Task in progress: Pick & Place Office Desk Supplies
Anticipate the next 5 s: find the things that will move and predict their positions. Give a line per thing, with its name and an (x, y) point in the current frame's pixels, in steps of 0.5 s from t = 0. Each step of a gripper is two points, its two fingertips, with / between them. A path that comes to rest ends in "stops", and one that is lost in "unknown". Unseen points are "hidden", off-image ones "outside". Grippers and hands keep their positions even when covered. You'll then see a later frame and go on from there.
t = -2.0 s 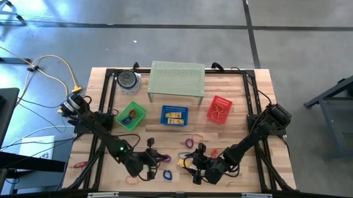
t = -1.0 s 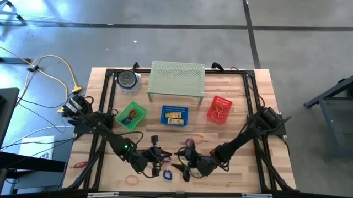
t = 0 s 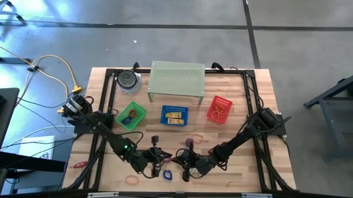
orange rubber band: (166, 161) (166, 161) (166, 161) (166, 161) (166, 161) (166, 161) (168, 160) (176, 159) (191, 152) hidden hidden
robot's left gripper: (172, 155)/(172, 155) (172, 155)/(172, 155) (172, 156)/(172, 156) (172, 156)/(172, 156) (172, 157)/(172, 157) (172, 158)/(172, 159) (173, 155)/(172, 162) stops
robot's right gripper: (172, 160)/(172, 160) (172, 161)/(172, 161) (172, 161)/(172, 161) (170, 162)/(171, 157) (170, 160)/(170, 159) (171, 160)/(171, 160) (172, 160)/(172, 160) (178, 158)/(178, 158) (198, 145)/(198, 145) (219, 122)/(219, 122) (223, 108)/(223, 108)

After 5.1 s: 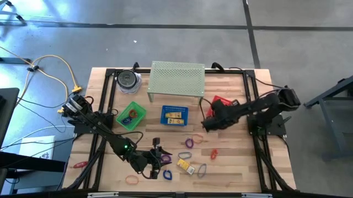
robot's right gripper: (222, 108)/(222, 108) (221, 107)/(222, 107) (218, 109)/(224, 106) (219, 109)/(226, 106) (205, 136)/(210, 130) (201, 143)/(205, 136) (198, 144)/(202, 138) (195, 146)/(199, 139) (191, 150)/(195, 143) stops

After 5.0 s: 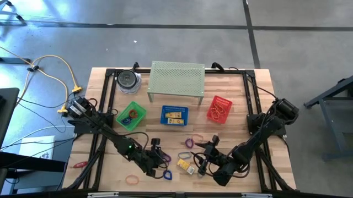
robot's left gripper: (167, 155)/(166, 162) (167, 153)/(166, 159) (166, 151)/(166, 157) (164, 151)/(164, 155) (164, 153)/(164, 153) (164, 152)/(164, 152) (147, 127)/(147, 127) (129, 112)/(129, 112) stops

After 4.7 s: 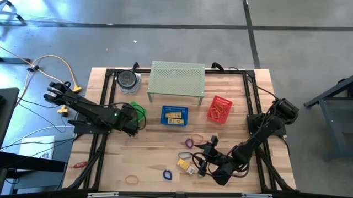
robot's left gripper: (129, 115)/(129, 115) (128, 114)/(130, 116) (131, 118)/(134, 121) (147, 142)/(147, 147) (157, 151)/(158, 156) (168, 163)/(166, 168) (168, 169)/(166, 173) (168, 169)/(166, 174) (170, 172)/(167, 176) (167, 174)/(167, 174) (165, 173)/(165, 173)

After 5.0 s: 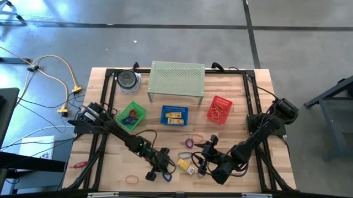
blue hair tie: (167, 176) (163, 169) (159, 162) (158, 160) (158, 160) (156, 159) (151, 154) (142, 138) (136, 129) hidden hidden
robot's left gripper: (165, 173)/(165, 173) (161, 164)/(161, 164) (153, 156)/(153, 156) (152, 153)/(151, 154) (151, 153)/(151, 154) (151, 155)/(151, 155) (150, 151)/(150, 152) (138, 137)/(138, 137) (132, 121)/(132, 121) (128, 110)/(128, 110) (127, 110)/(129, 111)

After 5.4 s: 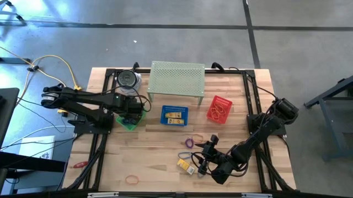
robot's left gripper: (128, 112)/(130, 113) (128, 117)/(130, 119) (133, 124)/(134, 126) (138, 142)/(139, 144) (139, 153)/(139, 156) (138, 153)/(138, 156) (139, 154)/(138, 157) (139, 153)/(139, 159) (143, 150)/(142, 159) (146, 156)/(143, 166) (148, 161)/(145, 171)

